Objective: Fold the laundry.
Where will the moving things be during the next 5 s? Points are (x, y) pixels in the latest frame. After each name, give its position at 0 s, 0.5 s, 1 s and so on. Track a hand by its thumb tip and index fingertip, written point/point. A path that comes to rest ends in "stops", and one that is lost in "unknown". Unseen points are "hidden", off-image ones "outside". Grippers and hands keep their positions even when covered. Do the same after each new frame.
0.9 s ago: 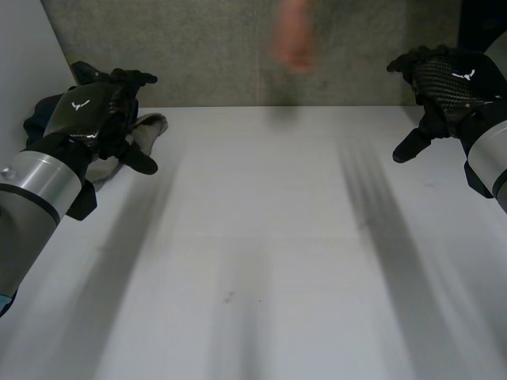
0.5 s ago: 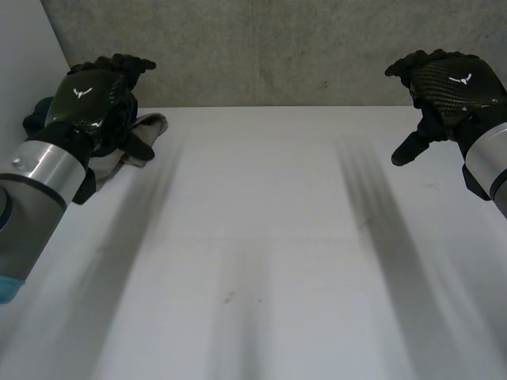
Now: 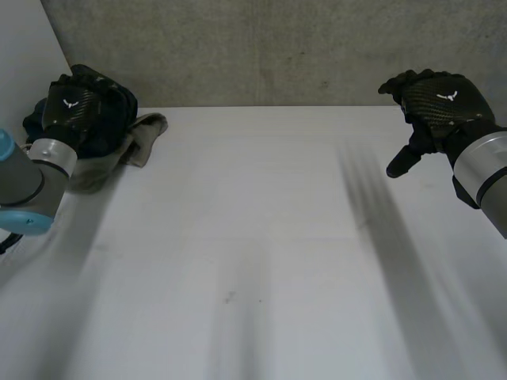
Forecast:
dark navy shorts: (84, 116) (84, 116) (79, 118) (91, 114) (176, 176) (226, 224) (228, 237) (231, 241) (226, 213) (239, 213) (265, 247)
left robot hand: (108, 127)/(94, 80) (89, 124)/(71, 83) (77, 129)/(70, 100) (90, 121)/(90, 97) (167, 182)/(184, 131) (190, 244)/(214, 168) (149, 261)/(164, 185) (155, 261)/(168, 219) (155, 202)/(168, 171) (166, 185)/(184, 143) (185, 239)/(210, 178)
right robot hand: (391, 173)/(379, 91) (388, 178)/(378, 99) (388, 181)/(377, 102) (389, 180)/(378, 102) (392, 192)/(372, 116) (353, 253)/(324, 176) (302, 299)/(276, 225) (304, 323)/(283, 251) (334, 227)/(317, 185) (348, 164)/(334, 144) (342, 193)/(329, 175)

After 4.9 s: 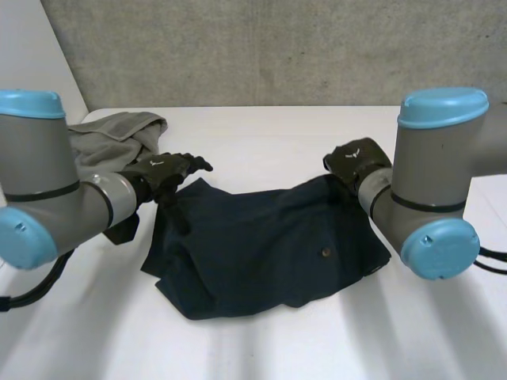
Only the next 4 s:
dark navy shorts: (265, 246) (263, 253) (257, 194) (277, 138) (278, 176) (274, 237) (272, 245) (271, 240) (270, 235)
left robot hand: (185, 231)/(211, 169) (186, 268)/(208, 215) (183, 131)/(192, 116) (188, 127)/(198, 111) (186, 201)/(197, 181) (182, 293)/(195, 270) (184, 275)/(197, 255) (187, 229)/(199, 213) (190, 183)/(202, 171)
right robot hand: (341, 189)/(329, 172) (344, 206)/(330, 187) (341, 123)/(330, 104) (366, 115)/(356, 97) (375, 170)/(364, 152) (379, 240)/(368, 221) (382, 228)/(370, 209) (385, 195)/(373, 177) (388, 162)/(375, 145)

